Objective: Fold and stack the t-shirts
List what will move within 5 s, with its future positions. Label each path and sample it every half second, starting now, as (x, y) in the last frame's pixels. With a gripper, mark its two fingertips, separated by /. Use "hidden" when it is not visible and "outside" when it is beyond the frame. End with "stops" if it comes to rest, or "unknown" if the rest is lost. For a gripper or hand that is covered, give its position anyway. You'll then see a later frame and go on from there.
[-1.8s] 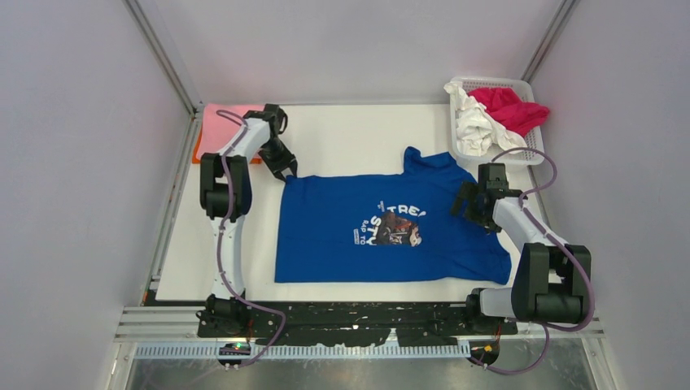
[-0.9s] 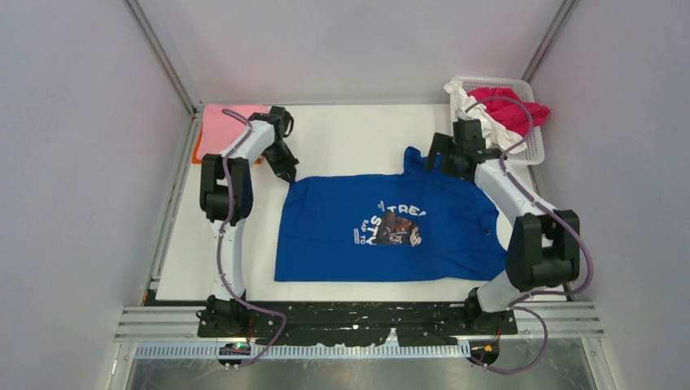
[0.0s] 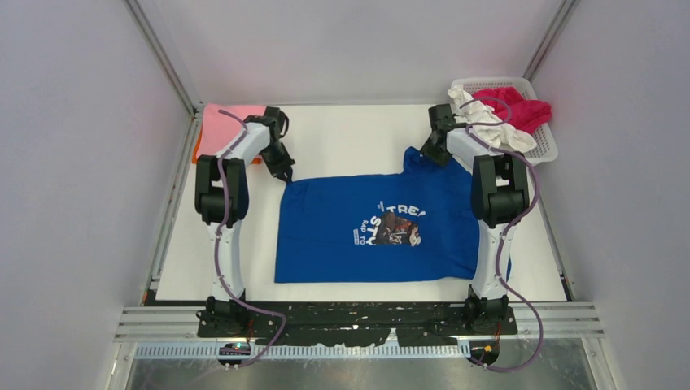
blue printed t-shirt: (392, 223) (392, 223) (392, 228) (392, 235) (392, 242) (389, 243) (381, 239) (368, 224) (359, 208) stops
robot's left gripper: (289, 182)/(289, 182) (287, 179)/(288, 179) (289, 193)/(289, 192) (281, 209)/(282, 208) (278, 225)/(282, 224) (271, 214)/(301, 205) (289, 239)/(317, 231) (288, 253)/(314, 240) (323, 268)/(351, 259) (338, 276)/(366, 270) (313, 260)/(344, 258)
robot's right gripper: (427, 157)/(436, 163) (435, 156)/(436, 156) (449, 173)/(450, 173) (465, 203)/(466, 203) (460, 244)/(470, 247) (436, 219)/(467, 230) (425, 214)/(450, 229) (383, 165)/(406, 176) (344, 134)/(365, 145) (361, 122)/(381, 136) (387, 116)/(413, 123)

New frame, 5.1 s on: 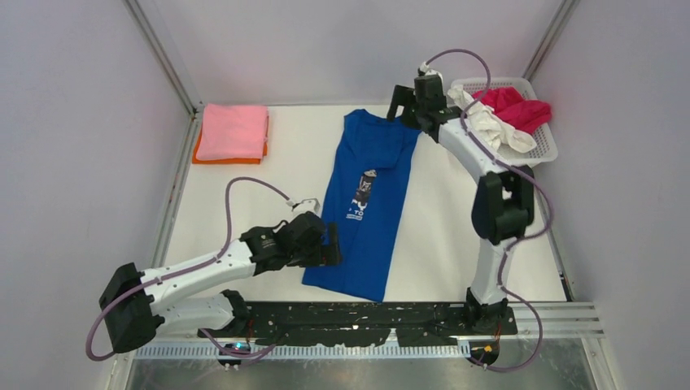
blue printed t-shirt: (362, 206) (362, 206) (363, 206) (363, 208) (362, 217) (364, 213) (365, 199) (366, 190) stops
robot's left gripper: (309, 258)/(340, 256) (297, 273)/(317, 273) (313, 276)/(313, 276) (310, 281)/(310, 281) (310, 288)/(310, 288) (317, 289)/(317, 289) (330, 230)/(331, 230) (333, 195)/(334, 195) (339, 182)/(339, 182) (316, 175)/(344, 169) (307, 238)/(330, 232)
robot's right gripper: (387, 117)/(414, 123) (376, 234)/(405, 227) (372, 283)/(392, 269) (375, 306)/(388, 293) (381, 304)/(382, 302) (382, 304)/(383, 303) (384, 250)/(385, 250) (390, 217)/(391, 217) (395, 202)/(396, 202) (388, 177)/(414, 182) (386, 234)/(411, 235)

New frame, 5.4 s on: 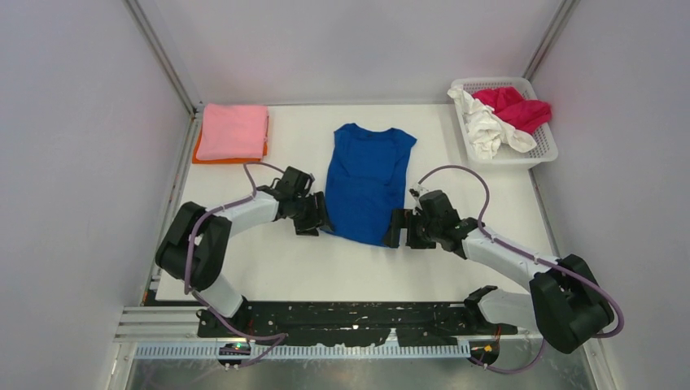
blue printed t-shirt: (367, 185) (367, 185) (364, 193) (361, 222) (361, 213) (362, 208) (363, 205) (363, 203) (362, 202) (364, 204) (365, 216)
robot's left gripper: (319, 233)/(333, 229) (327, 231)/(328, 231) (327, 236)/(327, 236) (315, 271)/(316, 271) (309, 245)/(309, 245) (317, 201)/(318, 201) (330, 173)/(331, 173) (327, 166)/(342, 164) (325, 172)/(352, 167) (339, 176)/(363, 168) (322, 212)/(348, 205)
robot's right gripper: (382, 243)/(408, 243) (382, 241)/(398, 242) (386, 246)/(392, 246) (386, 283)/(387, 283) (388, 265)/(389, 264) (399, 223)/(400, 223) (401, 203)/(402, 203) (400, 195)/(414, 199) (383, 182)/(405, 186) (377, 173)/(395, 183) (371, 186)/(390, 194)

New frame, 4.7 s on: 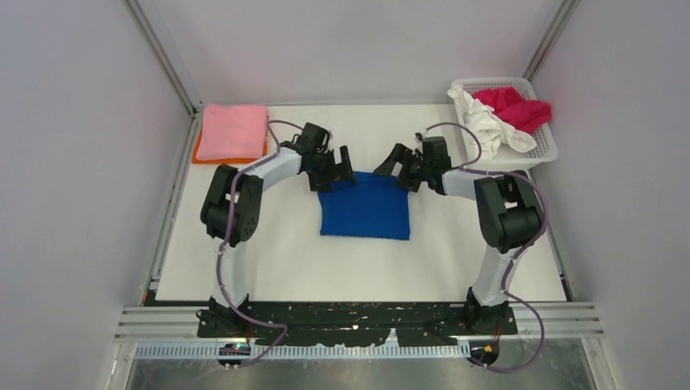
blue printed t-shirt: (364, 206) (367, 227) (368, 227) (373, 226) (363, 216) (318, 187) (274, 150) (249, 121) (248, 116) (245, 109) (239, 112)
robot's left gripper: (331, 191)/(355, 183) (317, 209)/(343, 202) (310, 227)/(337, 219) (334, 220)/(353, 215) (345, 213)/(346, 213) (290, 168)/(292, 168) (254, 130)/(255, 131) (244, 97)/(246, 98) (244, 88)/(246, 89) (243, 85)/(245, 85) (229, 83)/(231, 84)
robot's right gripper: (375, 174)/(393, 184) (373, 192)/(394, 200) (401, 201)/(425, 206) (417, 215)/(445, 219) (424, 216)/(454, 220) (434, 211)/(463, 218) stops

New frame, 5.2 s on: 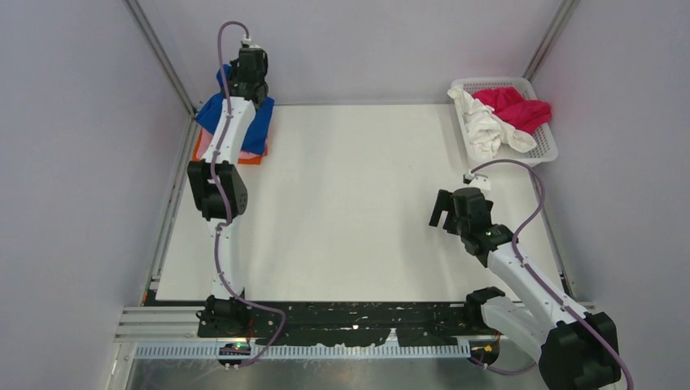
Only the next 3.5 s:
blue printed t-shirt: (236, 115) (228, 123) (225, 127) stops
robot's left gripper: (224, 90)/(226, 91) (210, 104)/(218, 106) (207, 99)/(236, 101) (254, 108)/(279, 99) (272, 126)/(291, 112) (270, 120)/(290, 107) (266, 133)/(299, 126) (254, 213)/(286, 206)
robot's right gripper: (435, 215)/(465, 222) (440, 215)/(471, 222) (441, 213)/(472, 220) (442, 213)/(473, 220) (443, 212)/(475, 219) (445, 211)/(477, 218) (444, 204)/(475, 212) (444, 211)/(475, 220)

